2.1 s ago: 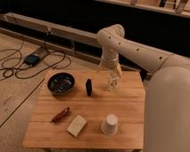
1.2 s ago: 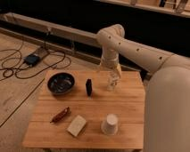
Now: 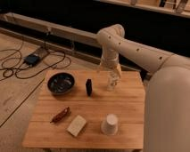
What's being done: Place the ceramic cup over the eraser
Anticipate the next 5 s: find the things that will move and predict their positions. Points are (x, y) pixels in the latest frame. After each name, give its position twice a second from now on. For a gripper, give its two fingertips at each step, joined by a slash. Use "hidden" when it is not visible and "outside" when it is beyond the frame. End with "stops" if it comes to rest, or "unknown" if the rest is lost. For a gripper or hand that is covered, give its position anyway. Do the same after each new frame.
robot's right gripper: (118, 80)/(98, 76) (118, 80)/(98, 76) (118, 80)/(98, 76) (118, 80)/(98, 76) (122, 88)/(101, 83) (124, 99)/(103, 95) (124, 109)/(102, 105) (124, 117)/(101, 112) (124, 125)/(100, 120) (121, 125)/(97, 122) (121, 128)/(97, 125)

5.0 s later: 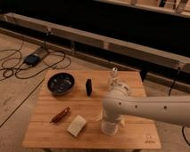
white cup: (110, 125) (110, 125) (110, 125) (109, 125) (110, 117) (109, 103) (104, 92) (99, 85) (95, 81) (92, 80) (90, 81)
robot's right gripper: (121, 128)/(97, 125) (120, 127)/(97, 124) (116, 126)/(101, 125) (110, 126)/(108, 126) (110, 116)/(109, 116) (110, 101)/(109, 101) (104, 91)/(103, 91) (98, 83)/(97, 83) (93, 76)/(92, 76) (89, 75)/(88, 75) (89, 79)/(88, 79)

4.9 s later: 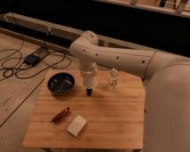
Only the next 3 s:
white cup: (89, 79) (91, 86) (90, 88) (89, 88) (89, 88) (87, 87) (86, 87)
robot's right gripper: (89, 78)/(87, 78) (90, 83)/(88, 83) (94, 86)/(83, 86) (98, 86)/(80, 87) (99, 84)/(81, 85) (100, 83)/(82, 83) (103, 82)/(84, 83)

